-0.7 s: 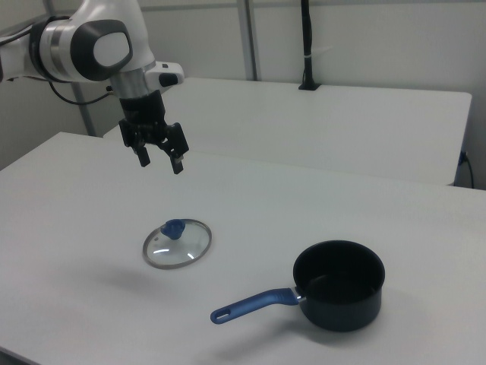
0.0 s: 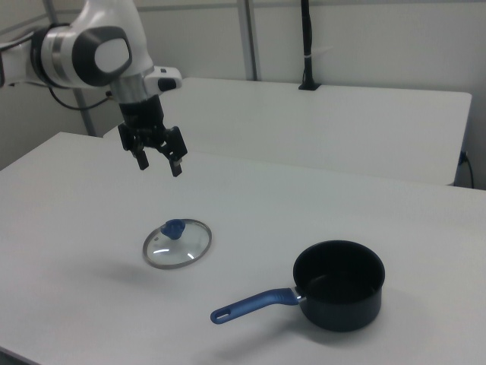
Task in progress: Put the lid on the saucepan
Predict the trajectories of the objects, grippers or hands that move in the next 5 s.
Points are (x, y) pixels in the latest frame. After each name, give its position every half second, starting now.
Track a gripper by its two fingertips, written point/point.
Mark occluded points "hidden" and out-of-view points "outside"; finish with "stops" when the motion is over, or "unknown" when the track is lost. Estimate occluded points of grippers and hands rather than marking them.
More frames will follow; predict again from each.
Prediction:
glass lid with blue knob: (177, 243) (177, 243) (177, 243) (179, 241) (187, 239) (255, 243) (322, 247) (333, 255) (338, 263) (340, 268) (339, 269)
gripper: (178, 175)/(148, 169) (178, 208)/(149, 204) (186, 228)/(156, 226) (187, 233)/(164, 231) (190, 227)/(170, 224) (257, 196)/(235, 194) (335, 231)/(307, 229) (344, 246)/(316, 243) (350, 251)/(321, 248) (359, 258)/(318, 253) (328, 222)/(289, 214)

